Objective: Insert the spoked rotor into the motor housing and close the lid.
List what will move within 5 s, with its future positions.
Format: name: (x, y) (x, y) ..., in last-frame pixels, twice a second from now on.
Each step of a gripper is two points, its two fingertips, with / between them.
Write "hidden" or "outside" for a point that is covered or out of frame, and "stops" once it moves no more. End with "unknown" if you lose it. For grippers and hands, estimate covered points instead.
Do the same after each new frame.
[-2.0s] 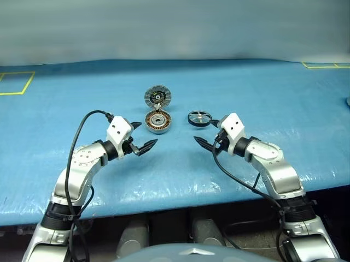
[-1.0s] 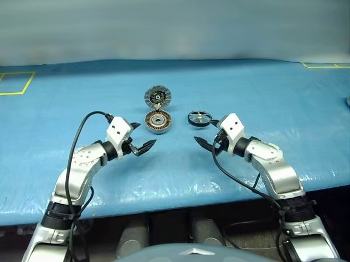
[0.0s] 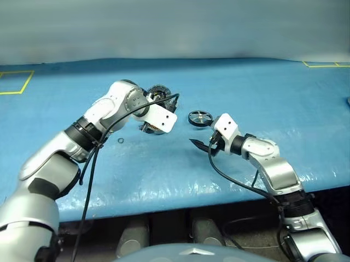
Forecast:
motor housing with copper coils: (158, 122) (158, 122) (158, 122) (158, 122) (158, 120) (161, 126) (165, 138) (163, 140) (161, 147) stops
round metal motor lid: (158, 97) (158, 97) (158, 97) (158, 97) (157, 94) (162, 100) (164, 110) (161, 112) (160, 119) stops
left gripper: (164, 114)/(149, 128) (168, 117)/(147, 125) (168, 118)/(145, 126) (169, 118)/(147, 126) (170, 116)/(147, 124) (173, 122)/(150, 129) (177, 133)/(153, 141) (176, 136)/(151, 144) (174, 143)/(148, 151) (163, 141)/(148, 153) (149, 139)/(148, 155)
right gripper: (203, 123)/(189, 139) (209, 120)/(195, 138) (208, 118)/(194, 136) (208, 116)/(194, 134) (207, 113)/(191, 132) (207, 117)/(192, 136) (203, 117)/(188, 136) (204, 120)/(189, 138) (204, 121)/(190, 140) (202, 125)/(188, 143) (200, 130)/(186, 148)

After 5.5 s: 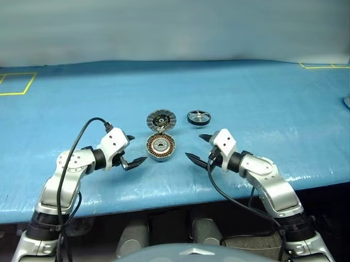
small dark ring washer: hidden hidden (120, 140) (120, 140) (120, 140) (120, 140) (137, 134) (152, 140) (161, 144) stops
left gripper: (135, 138)/(148, 157) (124, 131)/(141, 144) (114, 134)/(135, 142) (114, 136)/(136, 142) (121, 139)/(129, 140) (122, 139)/(129, 140) (136, 132)/(142, 135) (151, 138)/(155, 142) (160, 141)/(163, 146) stops

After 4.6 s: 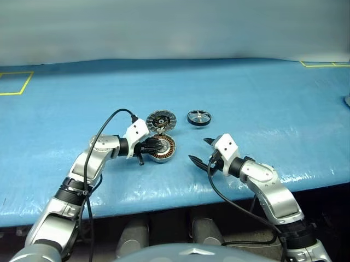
left gripper: (159, 141)/(163, 146) (160, 141)/(164, 146) (160, 138)/(164, 144) (159, 134)/(164, 142) (160, 140)/(163, 143) (160, 142)/(164, 145) (161, 140)/(164, 144) (161, 145)/(164, 147) (160, 133)/(163, 135) (157, 145)/(158, 147) (155, 147)/(156, 149)
right gripper: (203, 139)/(189, 155) (202, 139)/(188, 155) (202, 139)/(188, 155) (202, 139)/(187, 155) (201, 139)/(186, 155) (201, 139)/(186, 155) (201, 139)/(186, 155) (201, 139)/(186, 155) (201, 136)/(186, 151) (205, 119)/(191, 131) (207, 114)/(195, 122)

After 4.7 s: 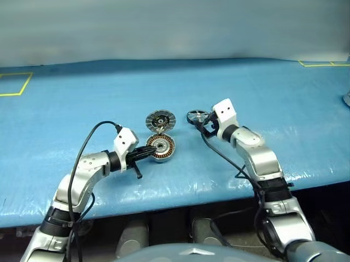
spoked rotor: (200, 118) (199, 119) (198, 120) (198, 120) (197, 120) (197, 120) (197, 119) (199, 121) (194, 133) (180, 137) (167, 141)
left gripper: (155, 147)/(157, 149) (154, 147)/(156, 149) (154, 147)/(155, 149) (153, 148)/(154, 149) (152, 148)/(153, 150) (150, 148)/(152, 150) (150, 148)/(151, 150) (149, 145)/(150, 147) (149, 141)/(150, 142) (149, 143)/(151, 145) (149, 145)/(151, 147)
right gripper: (208, 113)/(194, 121) (206, 115)/(196, 123) (205, 117)/(197, 124) (203, 117)/(196, 124) (201, 117)/(195, 123) (199, 117)/(194, 122) (199, 117)/(194, 121) (202, 120)/(197, 124) (199, 135)/(194, 140) (186, 138)/(182, 143) (173, 140)/(170, 147)

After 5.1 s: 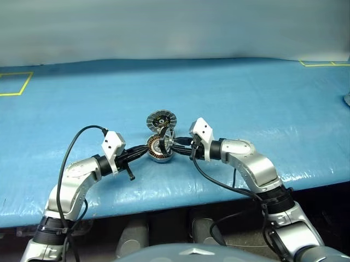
round metal motor lid: (161, 121) (161, 121) (161, 121) (161, 121) (160, 121) (159, 121) (159, 121) (157, 128) (157, 136) (157, 143) (156, 146)
spoked rotor: (167, 141) (160, 146) (160, 146) (160, 146) (159, 146) (159, 146) (159, 146) (157, 147) hidden hidden hidden
left gripper: (149, 145)/(150, 147) (148, 147)/(149, 149) (142, 146)/(144, 147) (141, 146)/(143, 147) (143, 145)/(145, 147) (145, 144)/(147, 146) (144, 152)/(146, 153) (140, 155)/(142, 157) stops
right gripper: (173, 140)/(170, 147) (175, 135)/(168, 147) (167, 135)/(165, 138) (164, 136)/(161, 140) (180, 133)/(177, 136) (196, 129)/(194, 132) (172, 109)/(170, 111) (156, 117)/(154, 120) (154, 126)/(151, 132) (155, 134)/(150, 143) (158, 135)/(151, 146)

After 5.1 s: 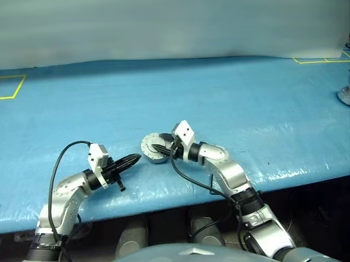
round metal motor lid: (156, 146) (156, 146) (156, 146) (157, 145) (159, 144) (159, 143) (159, 142) (160, 142) (161, 142) stops
left gripper: (140, 154)/(141, 156) (139, 154)/(140, 156) (133, 154)/(134, 156) (134, 154)/(135, 156) (134, 154)/(136, 156) (134, 154)/(136, 156) (135, 152)/(137, 154) (143, 142)/(145, 143) (147, 141)/(148, 143) (149, 141)/(151, 143) (150, 141)/(152, 142)
right gripper: (159, 135)/(152, 145) (160, 133)/(148, 151) (159, 135)/(149, 151) (159, 135)/(150, 150) (160, 134)/(151, 148) (161, 133)/(151, 147) (161, 132)/(150, 146) (162, 133)/(151, 146) (163, 133)/(152, 146) (164, 133)/(153, 146) (166, 132)/(150, 150)

